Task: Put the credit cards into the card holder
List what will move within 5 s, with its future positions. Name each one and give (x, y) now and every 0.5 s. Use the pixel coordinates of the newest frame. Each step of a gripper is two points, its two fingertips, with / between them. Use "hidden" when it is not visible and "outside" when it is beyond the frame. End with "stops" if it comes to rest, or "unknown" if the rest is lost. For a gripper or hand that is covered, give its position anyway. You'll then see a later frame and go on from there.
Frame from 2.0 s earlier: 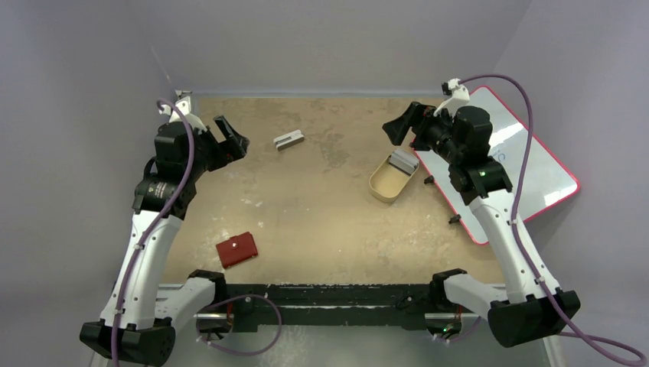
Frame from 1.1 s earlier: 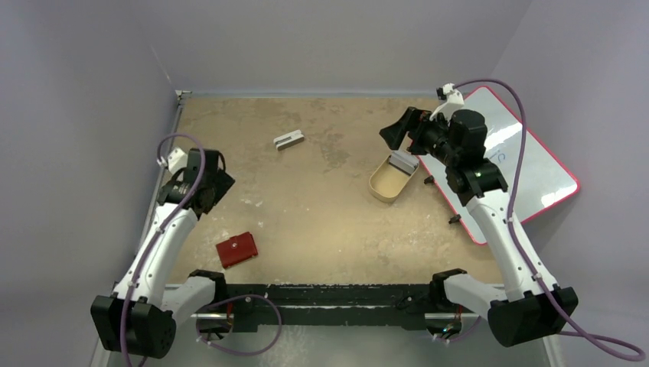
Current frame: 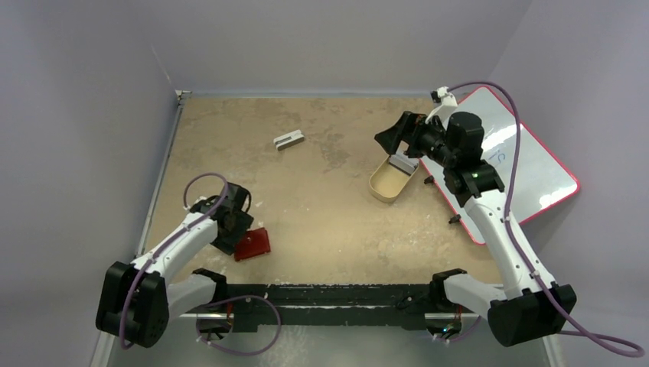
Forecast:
red card holder: (250, 244) (277, 232) (303, 219) (303, 219) (303, 219) (303, 219) (303, 219) (304, 223) (303, 224) (299, 226) (298, 228)
robot's left gripper: (236, 248)/(248, 228) (287, 208)/(298, 190) (277, 192)/(297, 177) (263, 213)/(282, 201) (274, 236)/(287, 225) (277, 232)/(285, 222) (282, 229)/(289, 220) (285, 223)/(291, 215) (281, 216)/(291, 207) (277, 218)/(292, 208) (275, 224)/(289, 215)
robot's right gripper: (378, 135)/(401, 135) (372, 163)/(391, 164) (347, 186)/(357, 184) (318, 198)/(324, 196) (300, 208)/(306, 206) (300, 214)/(307, 210) (306, 210)/(307, 210) stops

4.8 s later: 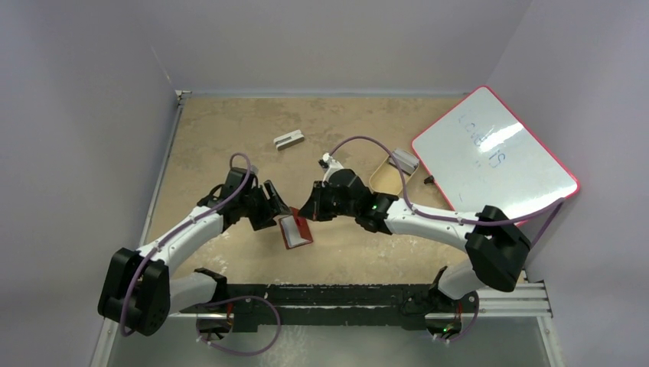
red card holder: (296, 229) (301, 226) (307, 224) (310, 224) (310, 225) (310, 225) (313, 225) (317, 222) (322, 220) (328, 218) (335, 217)
robot's left gripper: (276, 222)/(291, 212) (273, 225)/(286, 216) (278, 231)/(288, 224) (281, 233)/(288, 227) (284, 231)/(290, 226) (282, 232)/(288, 227) (286, 232)/(292, 227) (294, 226)/(298, 221) (300, 222)/(303, 216) (308, 220)/(311, 217) (320, 215)/(322, 212)
robot's right gripper: (300, 212)/(300, 212) (333, 211)/(333, 211) (342, 215)/(342, 215) (345, 217)/(345, 217) stops

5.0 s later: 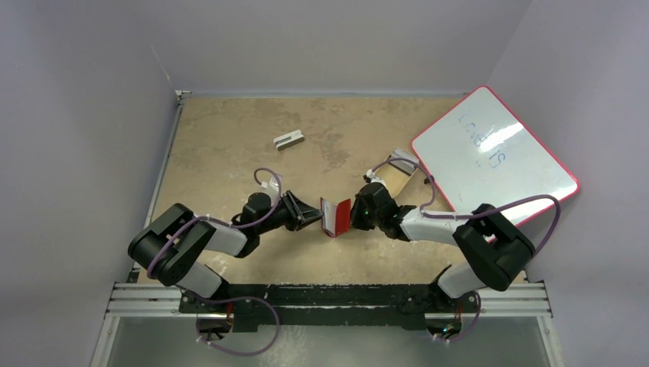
red card holder: (336, 217) (328, 218) (322, 213) (324, 218) (327, 224) stops
robot's left gripper: (321, 216)/(323, 213) (316, 223)/(316, 222) (310, 216)/(311, 216) stops
robot's right gripper: (345, 221)/(345, 221) (345, 222)/(345, 222) (338, 207)/(351, 208) (322, 208)/(332, 208) (312, 209)/(321, 209) (330, 216)/(335, 215) (340, 221)/(343, 220) (340, 221)/(343, 220) (337, 210)/(342, 209) (362, 156)/(372, 153) (389, 153)/(404, 143)

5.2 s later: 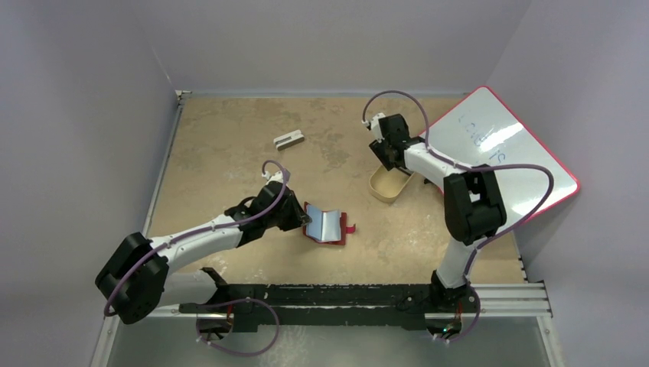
pale credit card with black stripe: hidden hidden hidden hidden hidden (333, 206) (332, 218) (331, 217) (329, 219) stops
robot's left gripper: (309, 220)/(310, 219) (309, 220)/(310, 219) (309, 219)/(310, 219) (309, 218)/(311, 218) (311, 216)/(312, 215) (308, 218)/(310, 217) (299, 222)/(304, 220) (297, 225)/(298, 225) stops
robot's right gripper: (393, 160)/(407, 149) (402, 159)/(414, 150) (406, 154)/(410, 151) (395, 142)/(395, 142) (360, 145)/(360, 145) (338, 194)/(338, 194) (333, 211)/(333, 211) (334, 208)/(334, 208) (331, 210)/(331, 210) (329, 210)/(329, 210) (328, 215)/(328, 215)

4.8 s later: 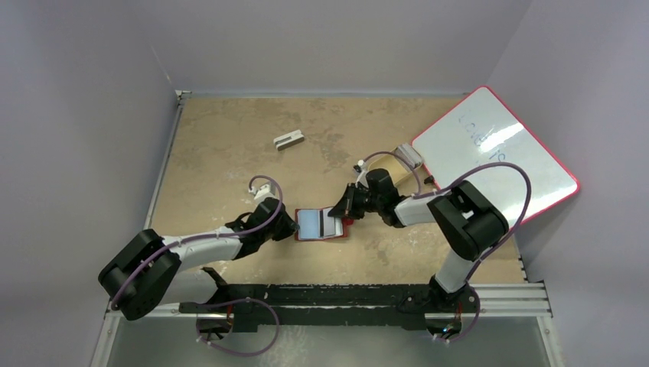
robot's right gripper: (328, 214)/(328, 214) (327, 215)/(327, 215) (330, 212)/(335, 213) (329, 217)/(336, 218) (318, 219)/(324, 220) (316, 215)/(328, 209) (320, 238)/(320, 217) (321, 244)/(318, 223) (321, 238)/(318, 219) (316, 237)/(315, 223) (312, 238)/(313, 220)

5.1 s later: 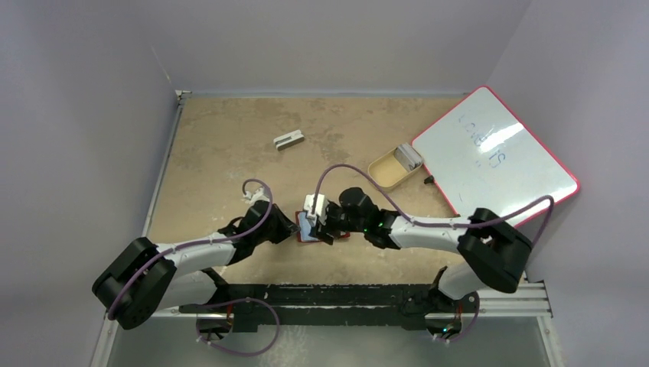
robot's right gripper: (309, 233)/(313, 215) (311, 228)/(323, 220) (312, 230)/(325, 226) (324, 229)/(328, 229) (323, 229)/(328, 229) (323, 229)/(323, 229) (326, 229)/(326, 229) (327, 223)/(327, 223) (324, 225)/(324, 225) stops

